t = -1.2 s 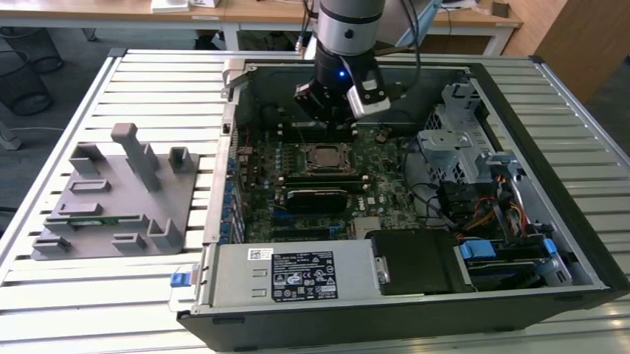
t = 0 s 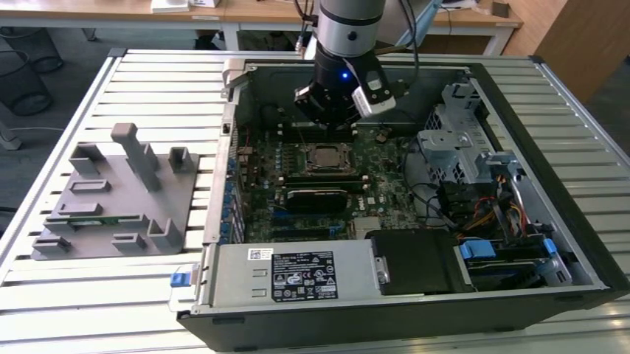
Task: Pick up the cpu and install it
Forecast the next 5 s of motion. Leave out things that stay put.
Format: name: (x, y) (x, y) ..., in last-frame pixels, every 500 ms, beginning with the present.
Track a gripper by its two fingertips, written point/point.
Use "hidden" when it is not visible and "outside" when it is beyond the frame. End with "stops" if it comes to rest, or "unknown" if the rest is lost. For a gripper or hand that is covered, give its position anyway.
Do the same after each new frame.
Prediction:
gripper: (329, 143)/(328, 143) (329, 143)/(328, 143) (328, 143)/(328, 143) (325, 143)/(324, 143) (319, 143)/(319, 143) (313, 143)/(313, 143) (306, 143)/(305, 143) (300, 143)/(300, 143) (294, 142)/(294, 142) (290, 139)/(289, 139) (287, 133)/(287, 134)

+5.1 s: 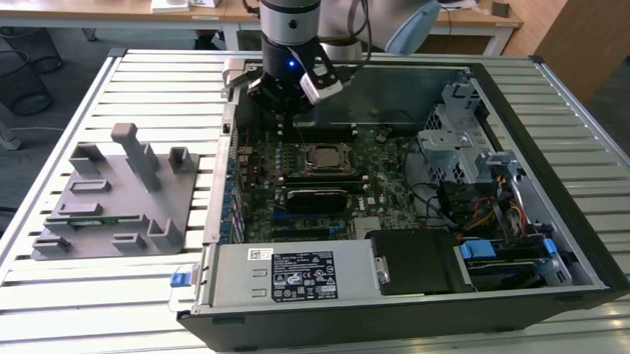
thin metal CPU socket lever: (301, 136) (301, 136) (301, 136) (305, 134) (313, 134) stops
gripper: (287, 133)/(287, 133) (288, 132)/(288, 132) (293, 131)/(293, 131) (300, 131)/(300, 131) (305, 131)/(305, 131) (306, 131)/(306, 131) stops

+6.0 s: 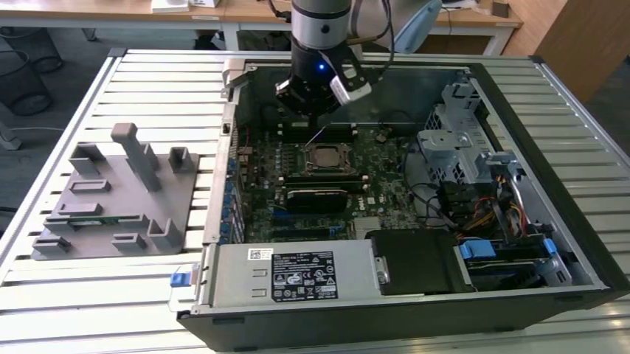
gripper: (311, 132)/(311, 133) (313, 133)/(312, 133) (314, 133)/(314, 133) (316, 133)/(316, 133) (318, 133)/(317, 133) (320, 134)/(319, 134) (322, 135)/(322, 135) (325, 136)/(325, 136) (328, 137)/(327, 137) stops

